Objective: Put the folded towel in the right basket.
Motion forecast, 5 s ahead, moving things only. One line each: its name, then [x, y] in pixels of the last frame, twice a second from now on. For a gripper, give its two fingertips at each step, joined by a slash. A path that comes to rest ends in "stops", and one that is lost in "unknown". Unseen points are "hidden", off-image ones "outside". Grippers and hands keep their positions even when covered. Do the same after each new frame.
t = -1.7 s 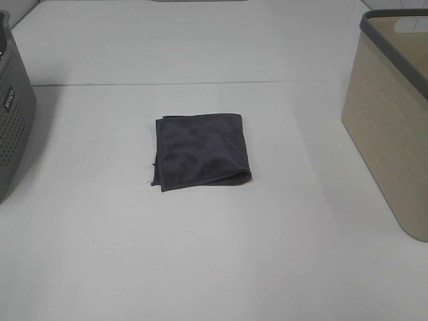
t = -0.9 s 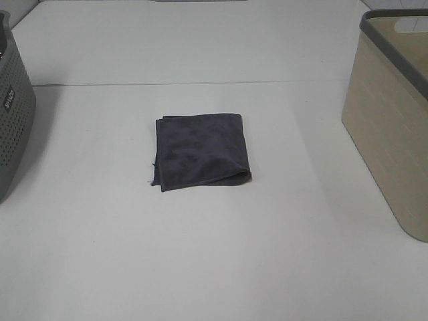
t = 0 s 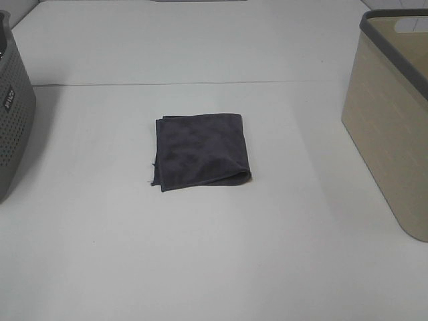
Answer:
dark grey folded towel: [201, 151] [201, 151] [201, 151] [201, 151] [201, 151] [201, 151] [201, 151] [201, 151] [201, 151] [198, 151] [190, 152]
black robot gripper: outside outside outside outside outside outside outside [258, 96]/[310, 107] [241, 131]/[285, 141] [235, 141]/[272, 149] [221, 142]/[244, 148]

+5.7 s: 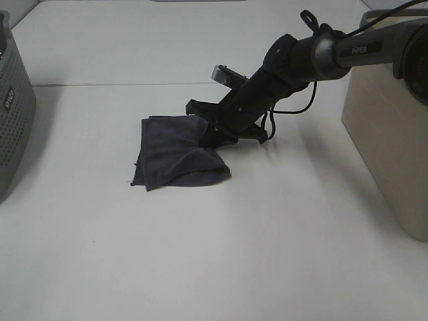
dark grey folded towel: [180, 152] [198, 140] [254, 80] hidden hidden hidden hidden hidden hidden hidden hidden
black robot gripper: [202, 143]/[207, 146] [215, 126]/[221, 129] [255, 51]/[261, 54] outside outside outside [380, 11]/[427, 8] outside outside outside outside

